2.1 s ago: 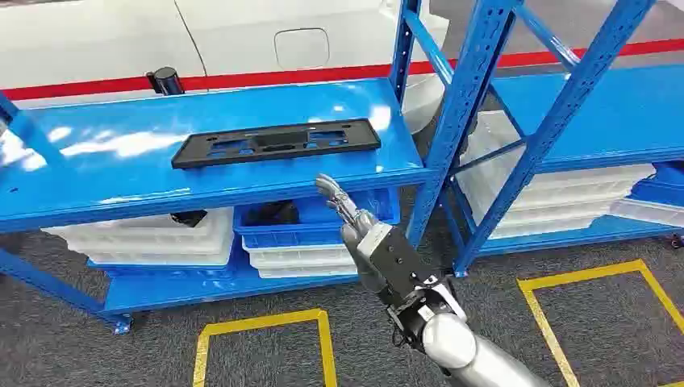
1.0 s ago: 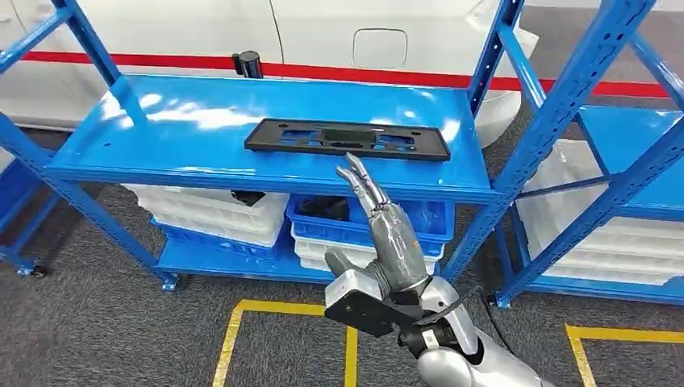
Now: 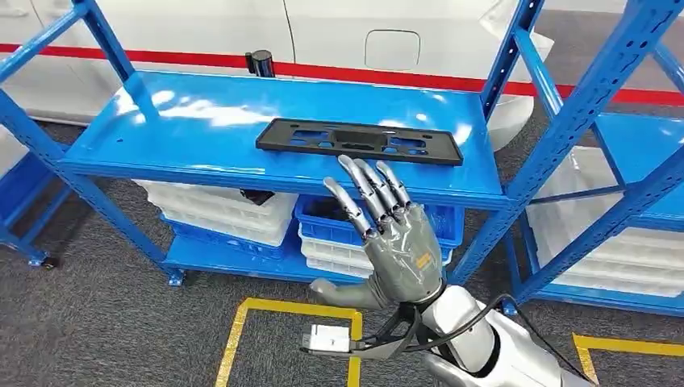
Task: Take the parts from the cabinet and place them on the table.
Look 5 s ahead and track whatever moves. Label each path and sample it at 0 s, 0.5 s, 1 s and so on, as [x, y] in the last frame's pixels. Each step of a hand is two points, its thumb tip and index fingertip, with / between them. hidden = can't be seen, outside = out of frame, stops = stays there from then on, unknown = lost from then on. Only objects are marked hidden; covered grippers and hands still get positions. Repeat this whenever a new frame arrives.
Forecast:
black license plate holder: [359, 141] [345, 141] [355, 143] [358, 144] [361, 148] [368, 154] [375, 162] [386, 170] [393, 176] [383, 182] [383, 189]
right robot hand: [311, 284]/[325, 180] [312, 285]/[323, 182] [310, 292]/[317, 187] [310, 294]/[316, 189] [311, 294]/[316, 189] [311, 296]/[316, 191] [310, 298]/[315, 192] [308, 303]/[312, 194] [310, 304]/[312, 195] [316, 296]/[321, 190] [320, 300]/[326, 191]

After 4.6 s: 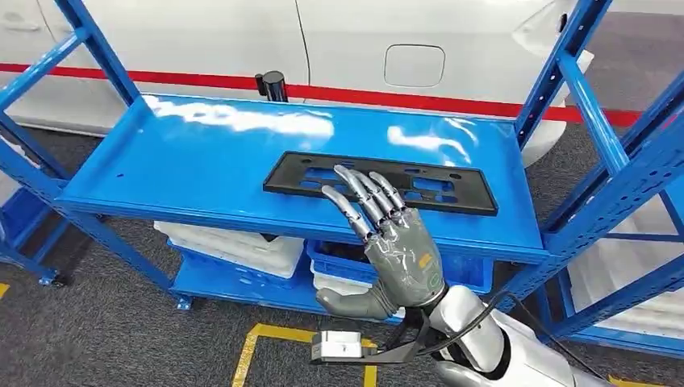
black license plate holder: [381, 183] [383, 191] [386, 198] [391, 202] [397, 204] [402, 206] [397, 208] [395, 210] [403, 210] [405, 206] [366, 172]
right robot hand: [317, 294]/[323, 188] [320, 302]/[327, 192] [323, 310]/[331, 196] [325, 312]/[332, 206] [326, 314]/[332, 217] [332, 310]/[334, 225] [356, 284]/[348, 213] [377, 265]/[368, 201] [398, 249]/[392, 196] [415, 227]/[421, 195] [402, 196]/[407, 172]

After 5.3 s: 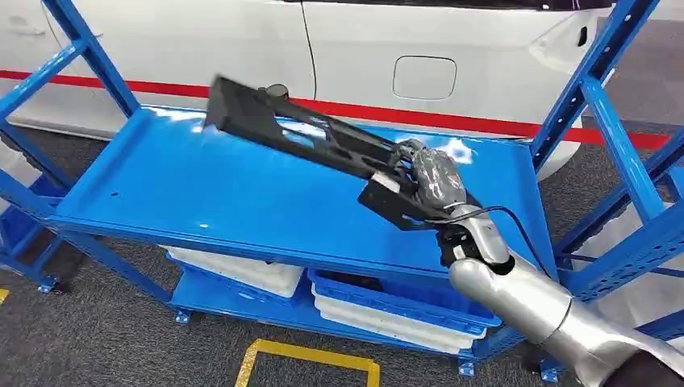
black license plate holder: [337, 146] [449, 75] [470, 166] [472, 180] [486, 171] [493, 159] [501, 147] [508, 143] [515, 141] stops
right robot hand: [389, 176]/[393, 155] [382, 195]/[419, 171] [358, 276]/[390, 241] [361, 282]/[391, 247] [376, 271]/[401, 236] [380, 259]/[402, 226] [385, 246]/[404, 216] [392, 240]/[407, 212] [400, 235]/[411, 211] [402, 234]/[407, 216] [404, 232]/[405, 219]

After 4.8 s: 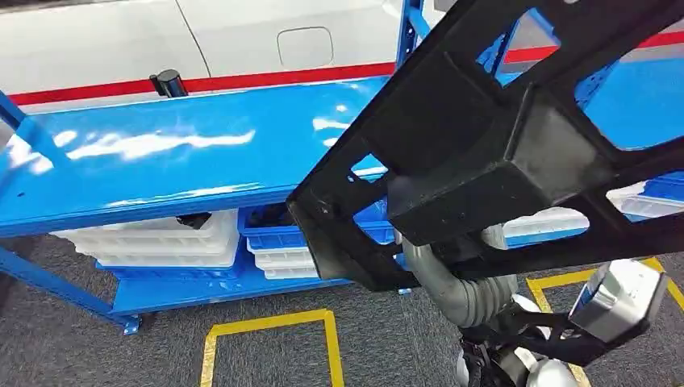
black license plate holder: [518, 139] [520, 137] [522, 137] [522, 137] [525, 137] [530, 137] [537, 138] [553, 152] [567, 174] [578, 184] [581, 179]
right robot hand: [403, 233]/[404, 219] [406, 231]/[407, 219] [407, 231]/[408, 219] [408, 232]/[407, 223] [410, 233]/[407, 226] [414, 234]/[410, 230] [421, 234]/[414, 235] [429, 241]/[420, 245] [436, 256]/[425, 259] [443, 261]/[432, 264] [449, 258]/[438, 263]

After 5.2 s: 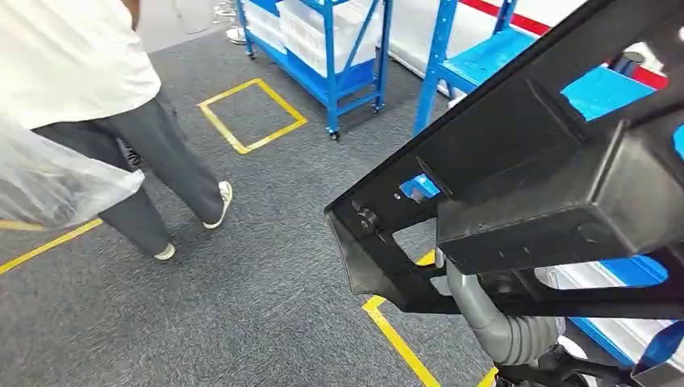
black license plate holder: [579, 176] [620, 158] [641, 192] [647, 208] [652, 219] [641, 212] [638, 203] [634, 195] [631, 187] [628, 180] [625, 180]
right robot hand: [450, 258]/[439, 263] [480, 246]/[467, 261] [504, 254]/[488, 274] [510, 260]/[489, 280] [518, 267]/[496, 285] [504, 263]/[483, 281] [505, 262]/[485, 278] [506, 260]/[486, 275] [507, 259]/[487, 273] [502, 251]/[483, 266] [501, 246]/[483, 263]

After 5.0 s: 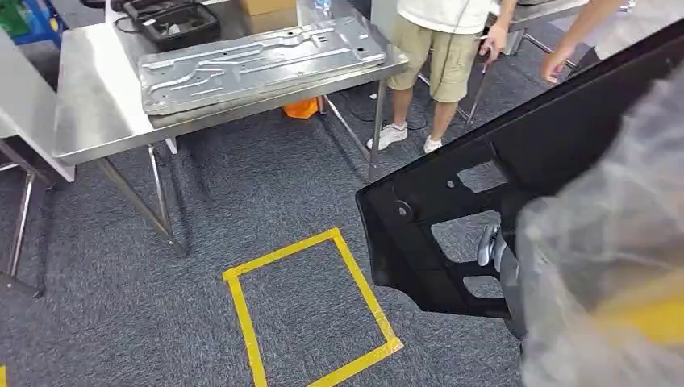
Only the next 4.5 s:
right robot hand: [501, 246]/[483, 263] [498, 247]/[480, 264] [495, 249]/[478, 266] [493, 249]/[475, 266] [492, 248]/[473, 265] stops

